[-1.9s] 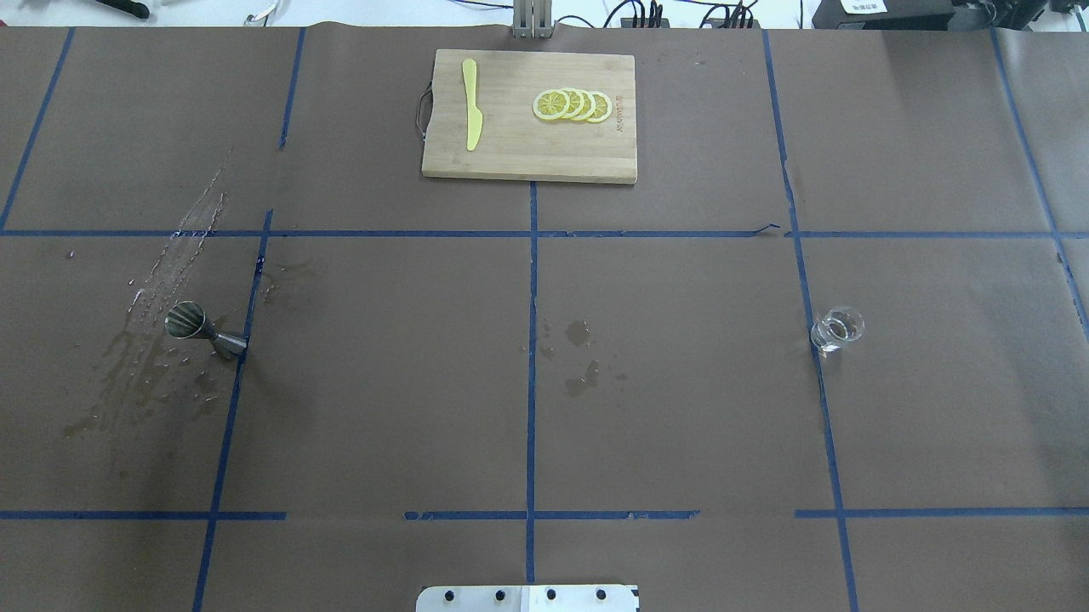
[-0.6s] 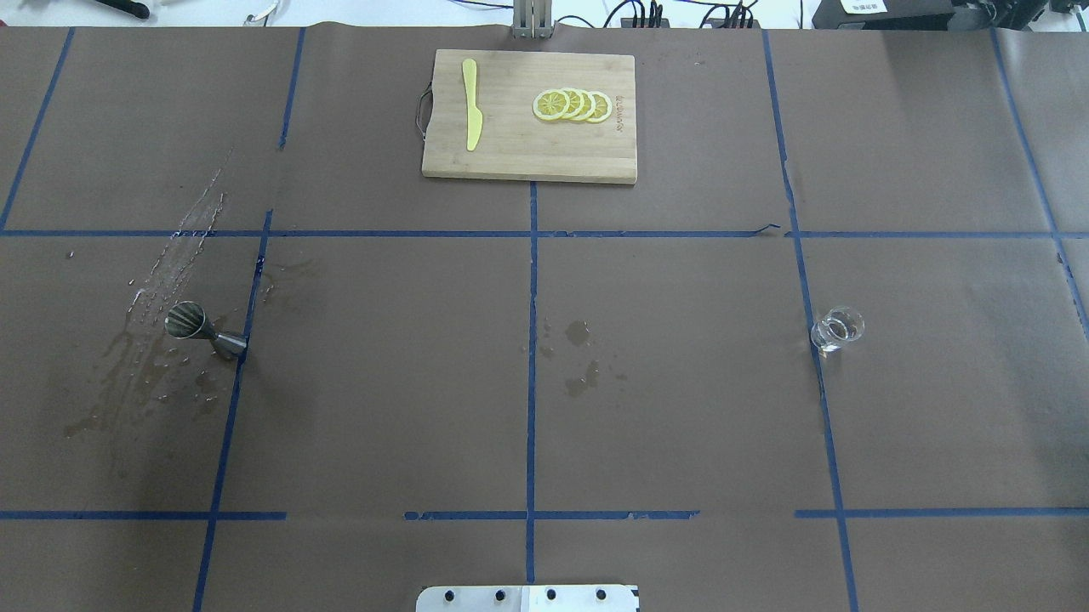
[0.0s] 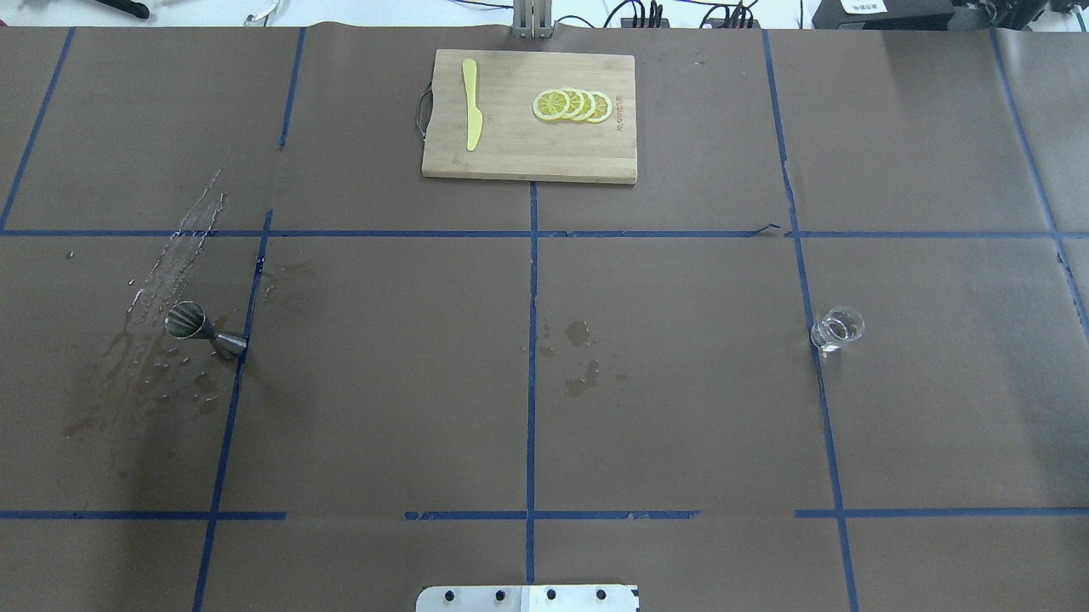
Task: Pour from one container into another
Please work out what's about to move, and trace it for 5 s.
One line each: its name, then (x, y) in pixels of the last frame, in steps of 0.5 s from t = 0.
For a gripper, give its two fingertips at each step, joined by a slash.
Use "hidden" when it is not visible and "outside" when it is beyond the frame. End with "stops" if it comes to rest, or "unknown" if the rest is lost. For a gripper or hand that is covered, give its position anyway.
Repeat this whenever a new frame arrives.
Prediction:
robot's left gripper: outside outside outside outside/(35, 218) (66, 219)/(121, 238) (117, 259)/(177, 276) (144, 297)/(206, 314) (172, 309)/(232, 325) (178, 313)/(237, 329) (194, 314)/(235, 325) (200, 322)/(236, 332)

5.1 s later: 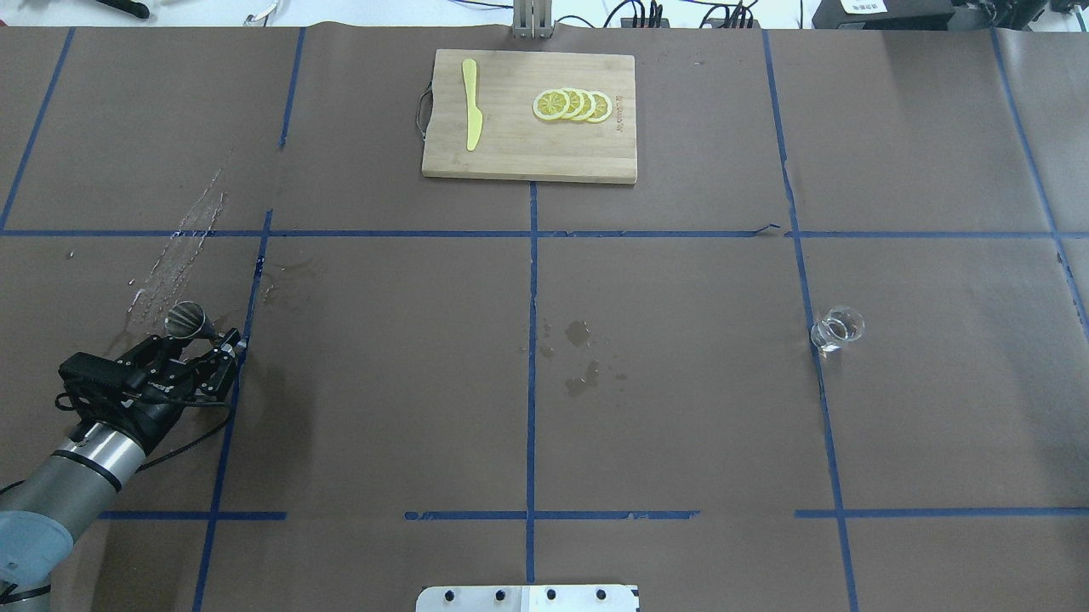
steel double-cone jigger: (204, 330) (204, 330) (204, 330) (204, 330) (204, 330) (203, 330) (202, 330) (201, 328) (206, 323) (219, 320) (270, 319)
robot's left gripper: (201, 324)/(236, 334) (203, 331)/(237, 341) (203, 335)/(236, 344) (194, 328)/(228, 336) (197, 328)/(225, 334) (199, 328)/(227, 335) (205, 329)/(222, 333) (207, 327)/(220, 330) (214, 322)/(227, 325) (225, 317)/(238, 323) (284, 318)/(294, 329)

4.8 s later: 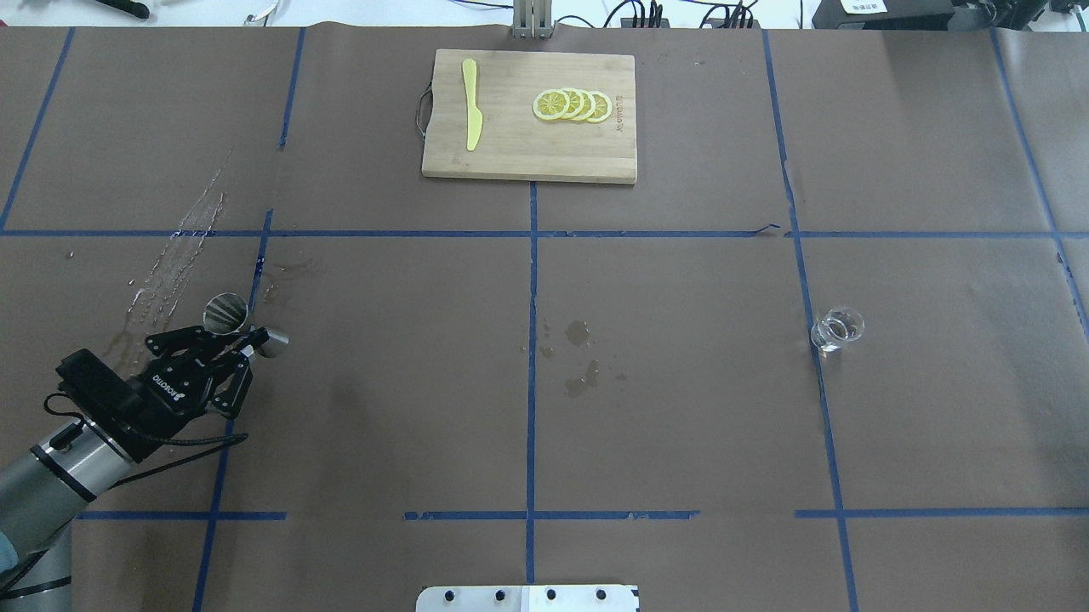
steel double-cone jigger: (243, 326) (322, 305) (435, 254) (515, 243) (560, 255) (566, 276) (552, 287) (549, 287) (548, 287) stops
robot's left gripper: (255, 321)/(267, 330) (336, 303)/(344, 317) (454, 249)/(459, 265) (534, 231)/(539, 246) (561, 270)/(564, 285) (556, 290)/(559, 306) (550, 292)/(553, 308) (546, 293)/(549, 309) (546, 294)/(549, 309) (544, 293)/(547, 309) (536, 297)/(539, 313)
robot's right gripper: outside outside outside outside outside outside (968, 245)/(1041, 251) (898, 277)/(971, 285) (865, 297)/(938, 301) (847, 308)/(919, 311) (819, 313)/(889, 315)

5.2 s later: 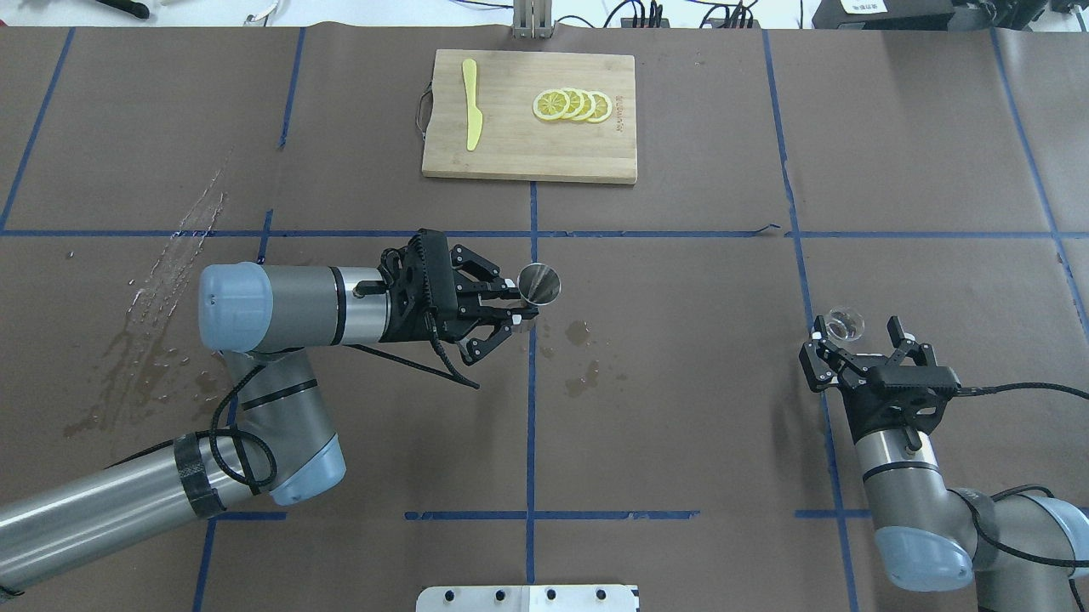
small clear glass measuring cup: (837, 330) (837, 330) (837, 330) (837, 330) (837, 330) (837, 330) (836, 327) (833, 324) (829, 317) (809, 297) (759, 272)
robot's right gripper: (819, 315)/(888, 316) (817, 318)/(885, 319) (812, 319)/(879, 320) (812, 320)/(879, 321) (808, 318)/(867, 318) (805, 317)/(858, 317) (811, 315)/(852, 316) (813, 311)/(848, 312) (805, 301)/(842, 302) (792, 279)/(831, 279) (733, 255)/(773, 252)

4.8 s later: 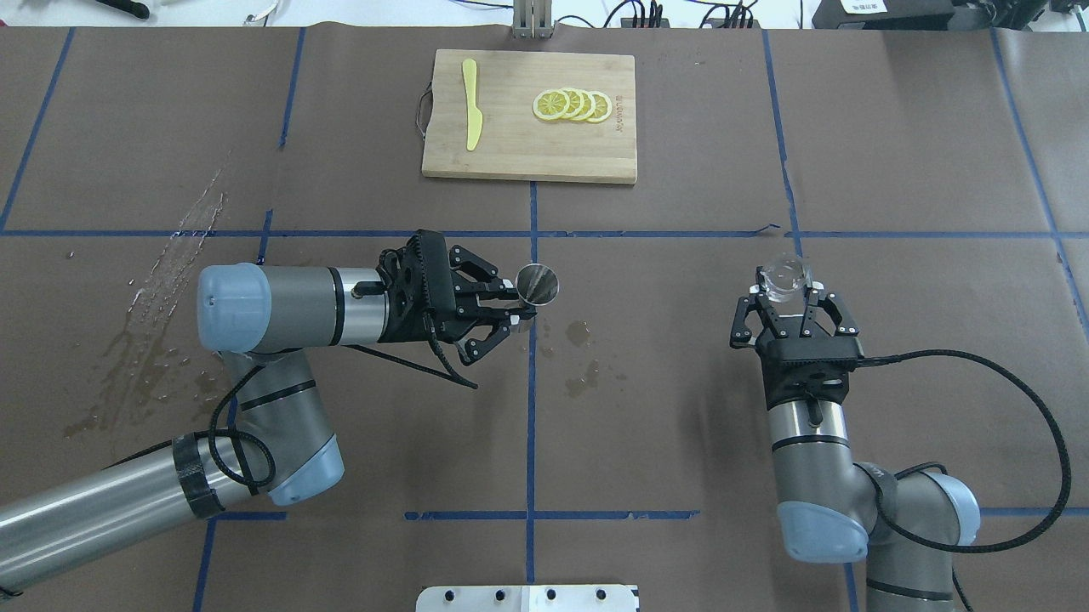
small clear glass measuring cup: (783, 282) (719, 257) (674, 251) (628, 247) (610, 252) (597, 257) (586, 263) stops
robot's right gripper: (757, 263)/(797, 261) (691, 240)/(733, 237) (644, 236)/(688, 229) (600, 233)/(644, 222) (587, 238)/(629, 225) (577, 246)/(618, 231) (568, 258)/(607, 241) (570, 261)/(607, 243) (572, 262)/(607, 243) (575, 259)/(606, 237) (573, 256)/(602, 233)

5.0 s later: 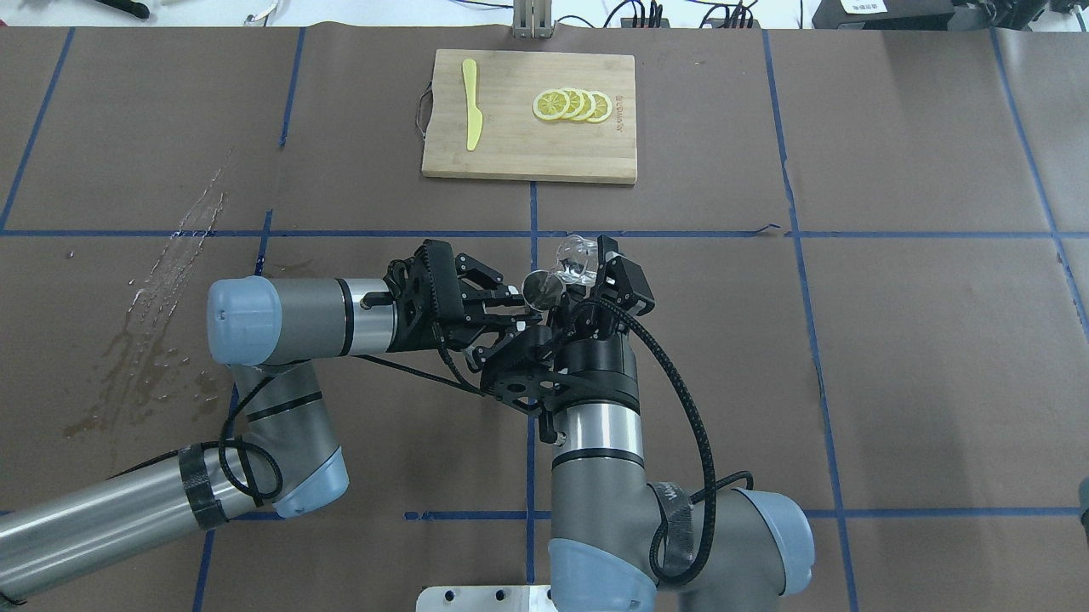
steel double-cone jigger: (541, 296) (541, 296) (541, 296) (541, 296) (541, 296) (541, 296) (541, 295) (538, 293) (529, 284) (503, 278) (432, 282)
small clear glass measuring cup: (578, 262) (578, 260) (578, 260) (577, 258) (574, 257) (569, 262) (587, 251) (617, 230) (657, 184) stops
robot's left gripper: (538, 304)/(542, 319) (538, 304)/(542, 319) (539, 303)/(542, 319) (539, 303)/(542, 319) (539, 304)/(542, 319) (539, 303)/(542, 319) (538, 303)/(541, 319) (535, 301)/(539, 317) (526, 291)/(530, 307) (492, 279)/(496, 294) (434, 287)/(438, 302)
robot's right gripper: (573, 256)/(602, 233) (575, 255)/(600, 231) (576, 254)/(598, 229) (575, 254)/(595, 227) (570, 249)/(592, 221) (559, 259)/(595, 235) (571, 253)/(609, 230) (609, 220)/(648, 197) (647, 179)/(686, 157) stops

